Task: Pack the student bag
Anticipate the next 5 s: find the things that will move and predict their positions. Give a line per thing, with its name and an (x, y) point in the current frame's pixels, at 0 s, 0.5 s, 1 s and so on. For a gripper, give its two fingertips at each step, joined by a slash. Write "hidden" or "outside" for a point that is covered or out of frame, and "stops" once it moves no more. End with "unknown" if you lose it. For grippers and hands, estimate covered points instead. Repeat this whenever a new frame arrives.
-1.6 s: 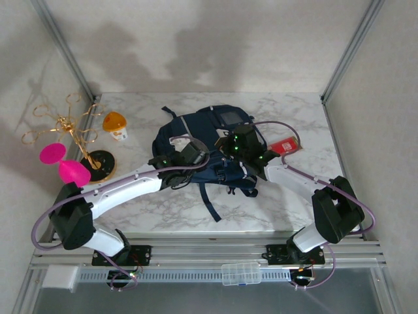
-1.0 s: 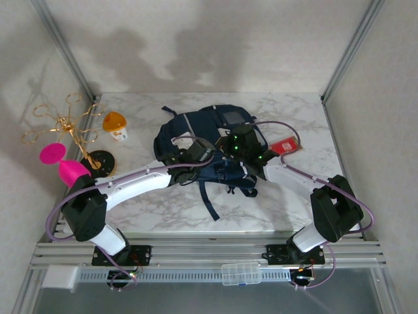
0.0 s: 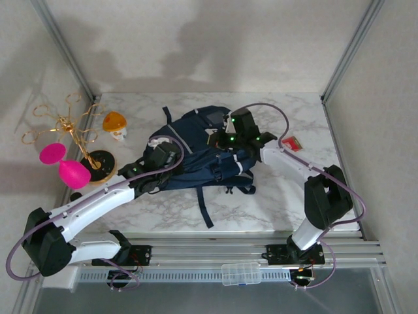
navy blue backpack: (201, 149) (202, 146) (203, 142) (204, 140) (204, 140) (204, 140) (204, 143) (205, 150) stops
robot's left gripper: (177, 160)/(177, 160) (192, 169)/(192, 169) (184, 160)/(189, 159) (191, 156)/(201, 155) (195, 159)/(199, 159) (194, 158)/(194, 158) (190, 160)/(190, 160) (183, 164)/(183, 164) (177, 164)/(177, 164) (169, 163)/(177, 162) (211, 173)/(218, 171)
robot's right gripper: (209, 142)/(209, 142) (214, 130)/(223, 134) (206, 146)/(212, 151) (207, 147)/(210, 149) (207, 147)/(209, 148) (200, 148)/(203, 152) (208, 149)/(208, 149) (221, 144)/(227, 149) (225, 148)/(225, 149) (231, 140)/(243, 145) (275, 125)/(290, 138)

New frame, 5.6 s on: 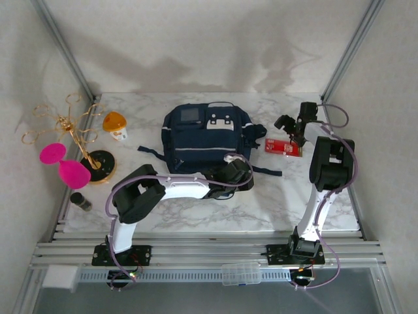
navy blue backpack: (207, 147) (204, 143) (204, 143) (204, 143) (204, 143) (204, 143) (204, 143) (204, 143) (207, 143) (218, 142) (218, 142)
flat red stationery pack: (284, 147) (284, 158) (286, 161) (286, 160) (286, 158) (285, 156) (277, 151) (262, 148) (250, 159) (268, 151) (270, 150)
robot's left gripper: (245, 180)/(251, 180) (244, 176)/(251, 174) (273, 156)/(279, 155) (274, 164)/(276, 164) (273, 166)/(273, 166) (273, 166)/(273, 166) (263, 161)/(268, 160) (190, 143)/(201, 140) (179, 158)/(191, 153) (208, 158)/(221, 156) (216, 147)/(231, 155)
robot's right gripper: (279, 126)/(294, 138) (279, 151)/(292, 167) (287, 154)/(298, 169) (285, 160)/(292, 172) (280, 154)/(286, 165) (284, 162)/(284, 163) (290, 153)/(290, 153) (259, 156)/(260, 156) (250, 170)/(250, 170) (271, 160)/(271, 160) (277, 159)/(278, 159)

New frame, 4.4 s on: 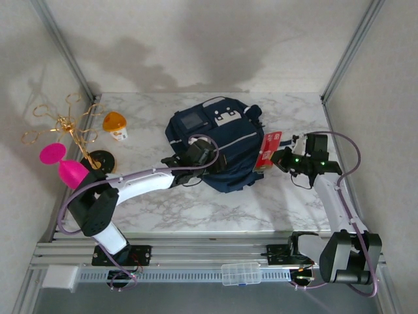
navy blue backpack: (218, 142) (218, 142) (218, 142) (218, 145) (218, 148) (211, 152) stops
flat red stationery pack: (267, 151) (270, 150) (272, 149) (263, 148) (251, 147) (237, 145) hidden hidden hidden hidden hidden
robot's left gripper: (210, 162)/(222, 160) (211, 144)/(226, 149) (220, 146)/(234, 157) (221, 143)/(228, 147) (223, 141)/(224, 141) (223, 149)/(224, 149) (220, 148)/(220, 148) (220, 148)/(223, 148) (197, 150)/(208, 146) (191, 170)/(199, 161) (191, 167)/(194, 162)
robot's right gripper: (270, 159)/(270, 159) (277, 160)/(277, 160) (277, 157)/(277, 157) (273, 156)/(273, 156) (257, 156)/(257, 157) (234, 150)/(234, 151) (237, 149)/(240, 153) (231, 150)/(232, 150) (244, 159)/(250, 161) (215, 183)/(225, 182) (218, 183)/(224, 182)

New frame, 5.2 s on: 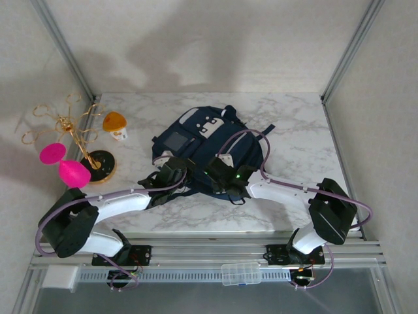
navy blue backpack: (210, 152) (210, 149) (223, 145) (223, 147) (223, 147) (222, 146) (219, 146) (214, 146) (209, 146) (206, 145) (204, 141)
robot's left gripper: (189, 166)/(191, 163) (184, 161)/(185, 159) (187, 140)/(190, 137) (195, 161)/(200, 153) (200, 158)/(203, 151) (208, 157)/(208, 157) (183, 149)/(183, 149) (183, 159)/(189, 151) (189, 157)/(189, 157) (179, 152)/(179, 152) (178, 146)/(178, 146)
robot's right gripper: (219, 182)/(223, 181) (226, 175)/(226, 175) (211, 172)/(211, 172) (213, 173)/(213, 173) (214, 173)/(214, 173) (217, 172)/(217, 172) (231, 165)/(232, 165) (215, 167)/(215, 167) (219, 167)/(219, 167) (234, 159)/(234, 159) (234, 149)/(234, 149)

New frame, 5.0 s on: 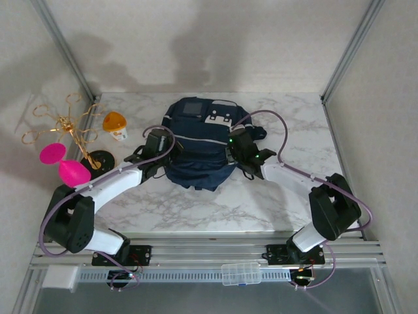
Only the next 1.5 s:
robot's left gripper: (178, 147)/(178, 147) (161, 148)/(173, 139) (114, 156)/(137, 147) (116, 157)/(139, 151)
robot's right gripper: (234, 149)/(234, 149) (245, 136)/(262, 136) (297, 155)/(318, 166) (281, 152)/(303, 156)

